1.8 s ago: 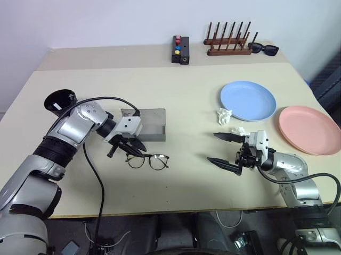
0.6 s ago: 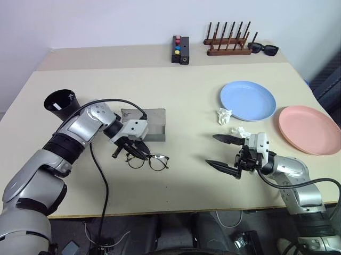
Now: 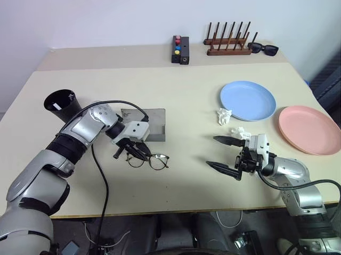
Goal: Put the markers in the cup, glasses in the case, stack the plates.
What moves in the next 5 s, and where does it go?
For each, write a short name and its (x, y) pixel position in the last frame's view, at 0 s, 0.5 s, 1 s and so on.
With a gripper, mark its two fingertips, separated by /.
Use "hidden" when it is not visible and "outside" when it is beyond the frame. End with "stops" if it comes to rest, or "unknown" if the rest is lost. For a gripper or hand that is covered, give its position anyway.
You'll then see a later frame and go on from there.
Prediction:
round-framed eyeglasses: (148, 160) (149, 157) (152, 151) (156, 135) (155, 116) (148, 123) (143, 129) (142, 134) (141, 138) stops
gray glasses case: (142, 125) (142, 125) (142, 125) (142, 125) (142, 125) (142, 125) (142, 125) (141, 129) (141, 133) stops
left gripper: (148, 161)/(151, 156) (150, 158)/(152, 155) (152, 152)/(153, 150) (157, 137)/(157, 135) (155, 117)/(156, 114) (149, 125)/(149, 123) (144, 133)/(145, 131) (147, 121)/(145, 111) (149, 110)/(144, 92) (145, 99)/(138, 83) (137, 105)/(135, 100)
right gripper: (206, 161)/(213, 137) (205, 160)/(213, 136) (205, 159)/(213, 135) (206, 159)/(213, 134) (206, 158)/(212, 134) (205, 158)/(212, 134) (205, 159)/(212, 135) (205, 158)/(212, 134) (205, 157)/(212, 133) stops

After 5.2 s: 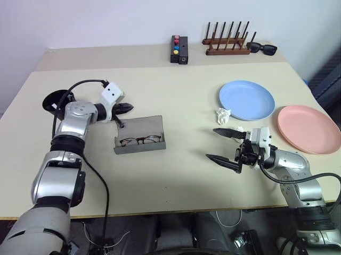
gray glasses case: (141, 135) (141, 137) (141, 139) (141, 141) (141, 143) (141, 146) stops
left gripper: (133, 108)/(133, 106) (133, 116)/(133, 114) (133, 124)/(133, 122) (134, 129)/(134, 127) (134, 137)/(133, 135) (133, 138)/(133, 136) (139, 119)/(138, 118) (160, 109)/(160, 107) (184, 125)/(182, 124) (183, 142)/(182, 140) (193, 140)/(193, 138)
right gripper: (206, 155)/(213, 130) (206, 155)/(213, 130) (206, 155)/(213, 130) (206, 154)/(213, 129) (206, 154)/(213, 129) (206, 154)/(214, 130) (210, 147)/(220, 126) (224, 135)/(239, 116) (246, 127)/(266, 112) (266, 130)/(289, 119) (272, 132)/(294, 123)

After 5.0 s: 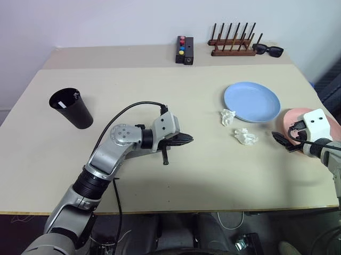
pink plate: (316, 133) (317, 133) (319, 130) (301, 100) (253, 99) stops
larger crumpled white tissue: (246, 137) (246, 137) (246, 137) (246, 137) (246, 137) (246, 137) (245, 137) (245, 138) (243, 141) (240, 141) (239, 132)
left gripper: (193, 140)/(193, 138) (193, 141)/(192, 139) (193, 140)/(192, 139) (192, 140)/(191, 138) (191, 139)/(190, 137) (189, 140)/(188, 138) (188, 137)/(186, 135) (185, 132)/(184, 130) (182, 133)/(180, 131) stops
right gripper: (272, 132)/(294, 123) (285, 135)/(295, 130) (289, 133)/(293, 130) (274, 108)/(278, 106) (235, 111)/(239, 108) (240, 107)/(252, 96) (243, 114)/(258, 102) (240, 133)/(254, 122) (236, 145)/(248, 134) (238, 146)/(246, 138) (241, 135)/(246, 131)

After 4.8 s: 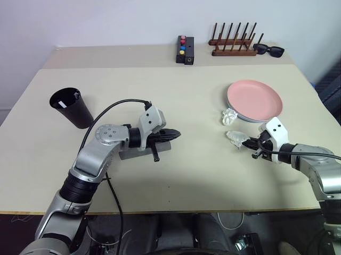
larger crumpled white tissue: (238, 139) (241, 122) (243, 104) (245, 104) stops
smaller crumpled white tissue: (230, 116) (227, 116) (225, 115) (226, 115) (226, 115) (226, 114) (226, 113) (235, 98) (249, 87) (256, 89) (263, 96)
right gripper: (241, 142)/(244, 139) (241, 125)/(250, 118) (241, 107)/(256, 96) (235, 110)/(251, 97) (222, 120)/(238, 107) (219, 122)/(233, 112) (217, 121)/(230, 114) (230, 103)/(235, 100) (243, 92)/(247, 90) (244, 94)/(256, 87) (240, 93)/(260, 81)

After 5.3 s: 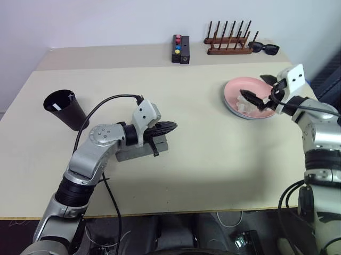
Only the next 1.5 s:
left gripper: (177, 125)/(176, 124) (134, 98)/(132, 97) (114, 118)/(112, 116) (111, 128)/(109, 126)
right gripper: (240, 90)/(260, 76) (241, 117)/(261, 104) (263, 138)/(282, 123) (270, 151)/(287, 136)

